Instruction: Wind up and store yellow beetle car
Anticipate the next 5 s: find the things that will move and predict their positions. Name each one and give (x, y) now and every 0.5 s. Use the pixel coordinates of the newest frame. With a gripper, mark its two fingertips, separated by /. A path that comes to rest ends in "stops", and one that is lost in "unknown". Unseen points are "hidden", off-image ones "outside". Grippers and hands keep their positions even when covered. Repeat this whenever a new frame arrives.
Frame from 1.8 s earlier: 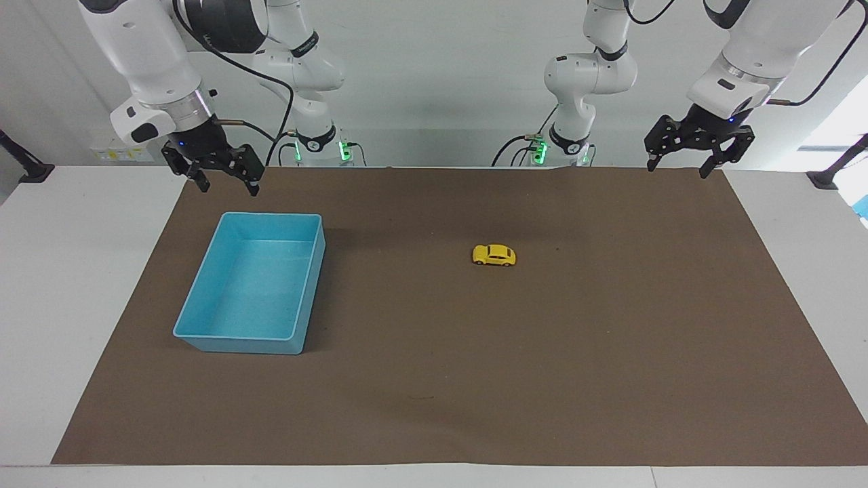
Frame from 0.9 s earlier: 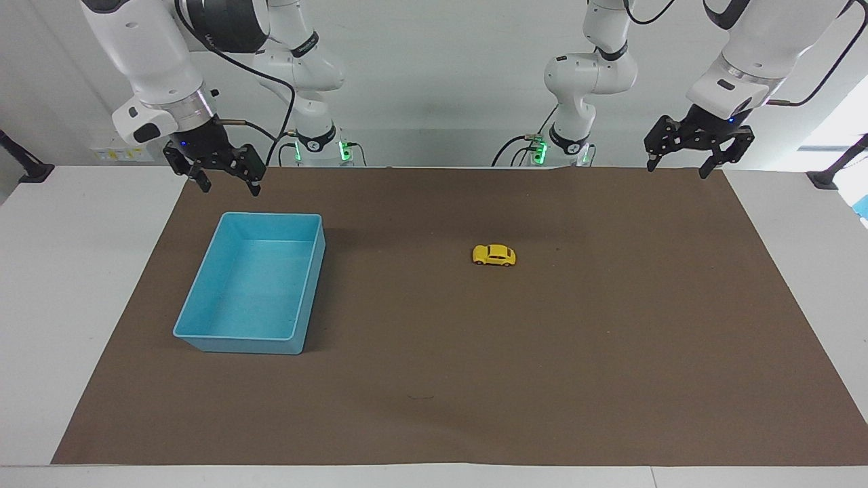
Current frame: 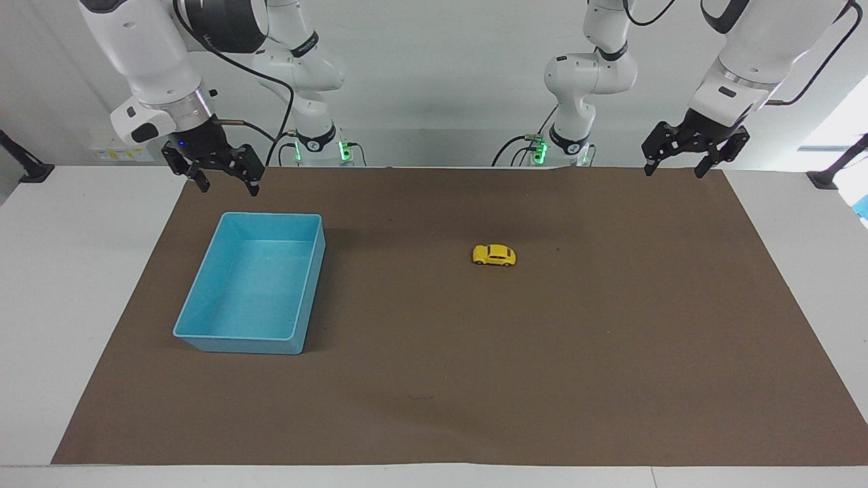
yellow toy beetle car: (494, 255) (494, 255) (494, 255) (494, 255) (494, 255) (494, 255) (494, 255) (494, 255) (495, 257) (505, 261) (531, 268)
robot's left gripper: (651, 172)/(698, 173) (649, 179)/(686, 168) (632, 194)/(654, 171) (602, 224)/(610, 194) (581, 239)/(579, 207) (545, 247)/(540, 216) (509, 264)/(503, 234) (500, 266)/(495, 238) (498, 264)/(495, 251) (506, 267)/(503, 254) (537, 277)/(532, 263)

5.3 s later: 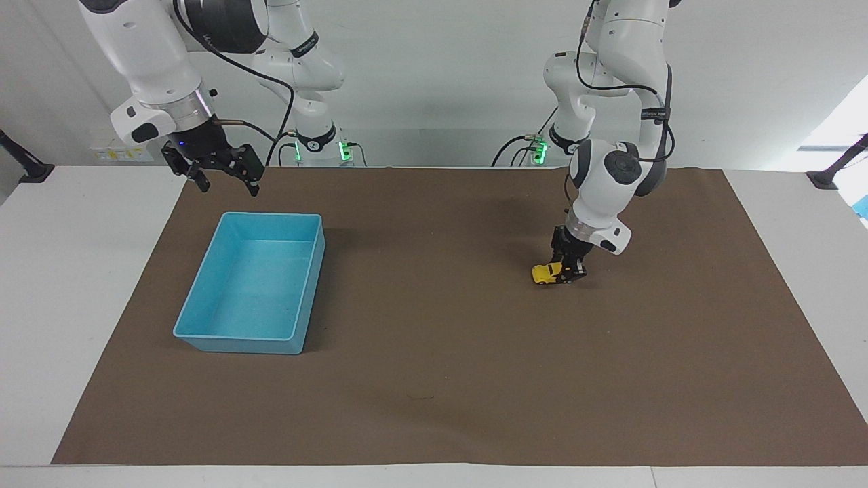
yellow toy beetle car: (553, 272) (559, 274) (501, 276) (397, 281) (346, 285) stops
robot's left gripper: (561, 281)/(555, 267) (566, 282)/(559, 267) (576, 287)/(563, 255) (576, 287)/(563, 256) (577, 287)/(564, 256) (577, 287)/(564, 256) (577, 287)/(564, 256) (579, 289)/(566, 257) (595, 290)/(578, 258) (616, 274)/(600, 242) (626, 265)/(619, 233)
robot's right gripper: (208, 188)/(254, 192) (208, 188)/(254, 192) (208, 188)/(254, 192) (208, 188)/(254, 192) (208, 188)/(254, 192) (208, 188)/(254, 192) (203, 188)/(249, 192) (214, 191)/(260, 194) (230, 209)/(275, 213) (258, 216)/(296, 230) (283, 216)/(309, 242)

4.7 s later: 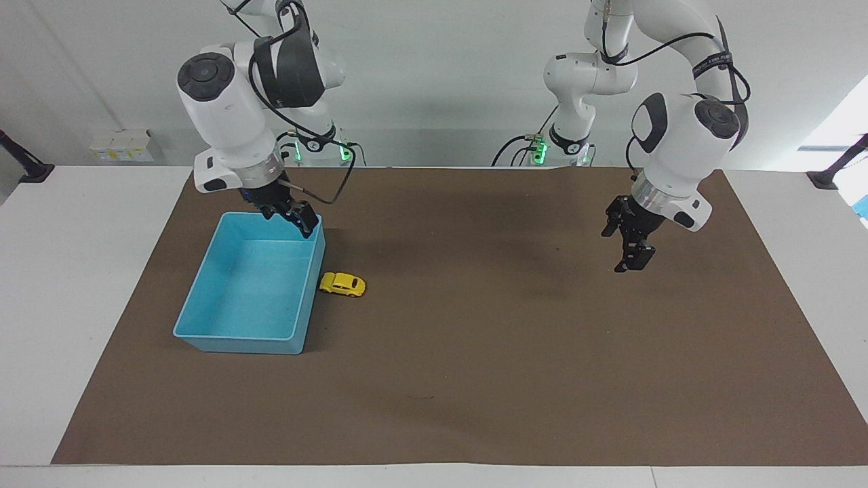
yellow toy beetle car: (343, 285) (343, 285) (343, 285) (343, 285) (343, 285) (343, 285) (343, 284) (350, 279) (352, 268) (337, 259) (291, 263)
robot's left gripper: (620, 270)/(607, 238) (624, 261)/(624, 229) (621, 248)/(637, 225) (631, 243)/(650, 222) (634, 228)/(668, 221) (647, 197)/(692, 203) (655, 169)/(705, 177) (652, 167)/(701, 175) (652, 170)/(700, 178) (650, 172)/(698, 178) (650, 177)/(698, 182)
robot's right gripper: (271, 216)/(306, 234) (289, 219)/(309, 248) (305, 226)/(312, 260) (323, 238)/(323, 271) (338, 258)/(334, 291) (348, 264)/(343, 295) (346, 269)/(341, 295) (349, 273)/(345, 288) (352, 262)/(350, 278) (334, 253)/(338, 268) (285, 256)/(294, 269)

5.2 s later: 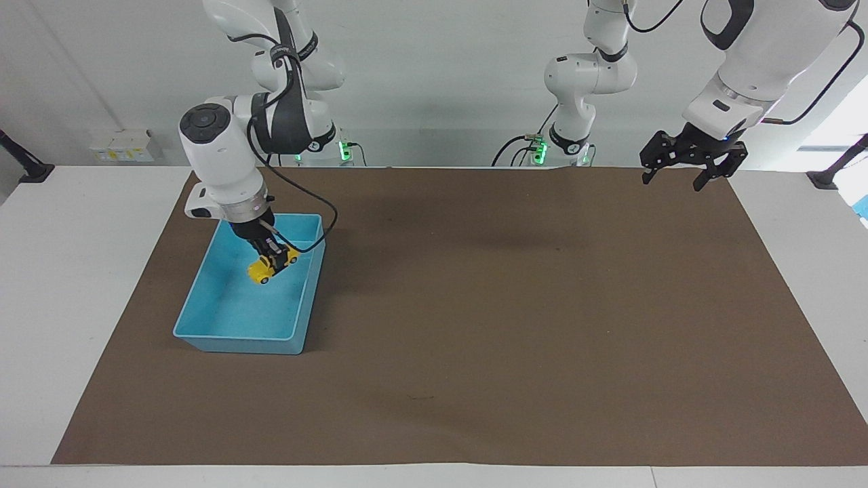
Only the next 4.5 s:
yellow toy beetle car: (273, 264) (260, 265) (249, 273) (259, 281) stops
robot's right gripper: (267, 257)/(279, 269) (256, 256)/(273, 262) (242, 269)/(260, 270) (253, 277)/(270, 277) (241, 273)/(279, 273) (220, 266)/(261, 268) (206, 236)/(251, 240) (192, 203)/(239, 207) (192, 193)/(239, 198) (193, 193)/(240, 198)

